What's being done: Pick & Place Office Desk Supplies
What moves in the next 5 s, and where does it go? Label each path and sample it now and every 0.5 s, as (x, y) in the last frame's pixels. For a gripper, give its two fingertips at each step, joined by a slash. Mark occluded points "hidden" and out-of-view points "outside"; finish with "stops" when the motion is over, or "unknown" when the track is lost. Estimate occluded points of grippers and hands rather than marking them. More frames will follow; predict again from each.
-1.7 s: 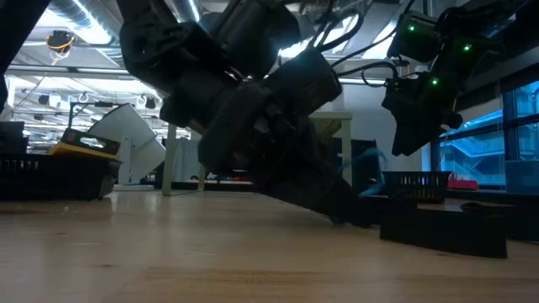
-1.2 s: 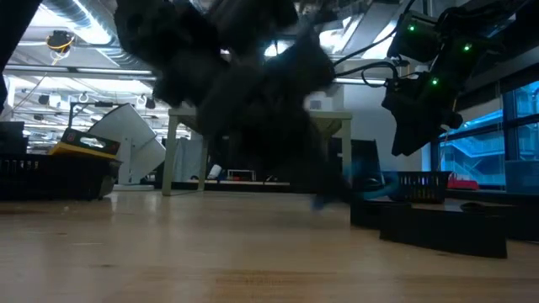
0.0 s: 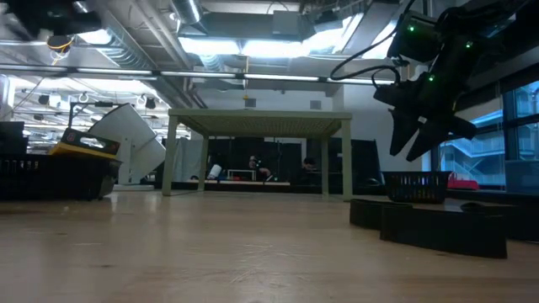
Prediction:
black strap loop: (382, 215) (382, 215) (382, 215) (382, 215) (382, 215) (382, 215) (382, 215) (382, 215) (380, 213) (373, 179) (364, 51)
green mesh shelf riser: (258, 143) (258, 143) (258, 143) (258, 143) (258, 143) (258, 143) (255, 143) (244, 142) stops
robot's left gripper: (29, 36)/(29, 36) outside outside (112, 38)/(102, 27) (231, 120)/(220, 121) (313, 161)/(306, 167) (360, 171)/(352, 179) (365, 175)/(357, 183) (381, 212)/(375, 222) (375, 214)/(374, 214) (382, 51)/(382, 51)
robot's right gripper: (391, 156)/(407, 161) (391, 155)/(407, 161) (391, 155)/(406, 161) (391, 155)/(406, 161) (390, 155)/(406, 161) (390, 155)/(405, 161) (364, 136)/(378, 143) (335, 25)/(328, 48) outside outside outside

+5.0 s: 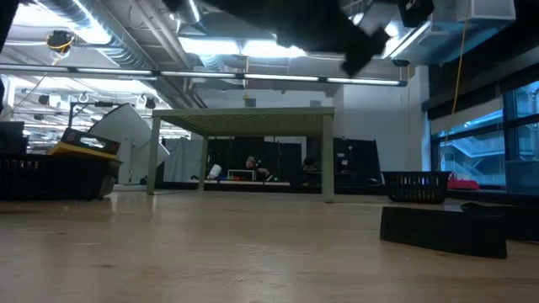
robot's left gripper: (382, 51)/(382, 51) outside outside (217, 46)/(217, 45) outside outside outside (57, 83)/(40, 78) (304, 96)/(297, 89) (403, 150)/(401, 151) (439, 220)/(443, 222)

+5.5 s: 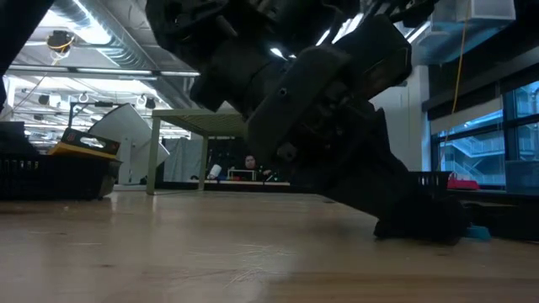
black strap loop: (424, 221) (379, 96) hidden hidden hidden hidden hidden hidden hidden hidden hidden
robot's left gripper: (448, 236)/(450, 238) (400, 105)/(400, 105) (319, 25)/(320, 25) (331, 69)/(331, 69) (115, 130)/(115, 130) outside outside (16, 121)/(3, 123) (192, 94)/(189, 94) (224, 60)/(222, 56) (216, 56)/(213, 51)
robot's right gripper: outside outside outside outside outside outside outside outside outside (468, 93)/(447, 121) outside

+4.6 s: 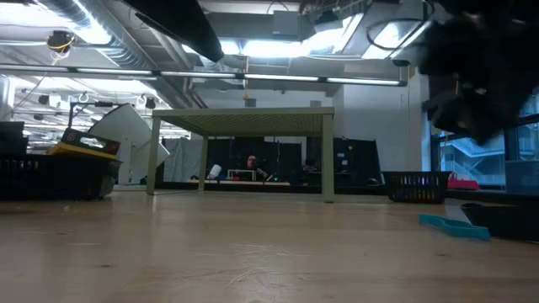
robot's left gripper: (221, 58)/(219, 54) (216, 56)/(212, 52) (216, 57)/(212, 52) (215, 57)/(212, 52) (238, 62)/(240, 61) (288, 13)/(299, 10) outside outside outside outside outside
robot's right gripper: (513, 120)/(486, 146) outside outside outside (399, 107)/(399, 107) (317, 2)/(317, 2) outside outside outside stops

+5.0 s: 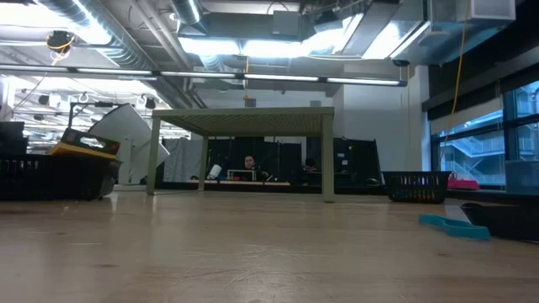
robot's left gripper: outside outside outside outside outside outside outside outside outside outside (102, 70)/(99, 70)
robot's right gripper: outside outside outside (340, 1)/(328, 13) outside/(338, 17) outside/(339, 18) outside/(340, 21) (448, 81)/(425, 107) (526, 226)/(516, 231) (520, 239)/(512, 238) (479, 163)/(478, 163)

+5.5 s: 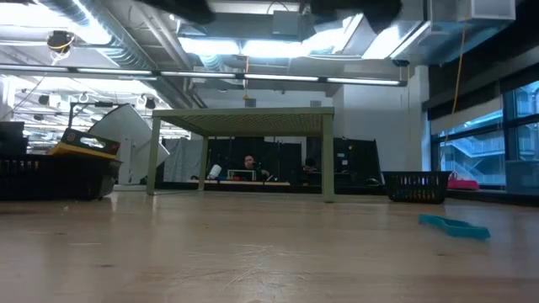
robot's left gripper: (207, 23)/(212, 21) outside outside outside outside outside outside outside outside outside outside
robot's right gripper: (318, 3)/(318, 4) outside outside outside outside outside outside/(350, 18) (445, 16)/(405, 58) (444, 17)/(404, 58) (458, 52)/(425, 86) (446, 107)/(441, 131)

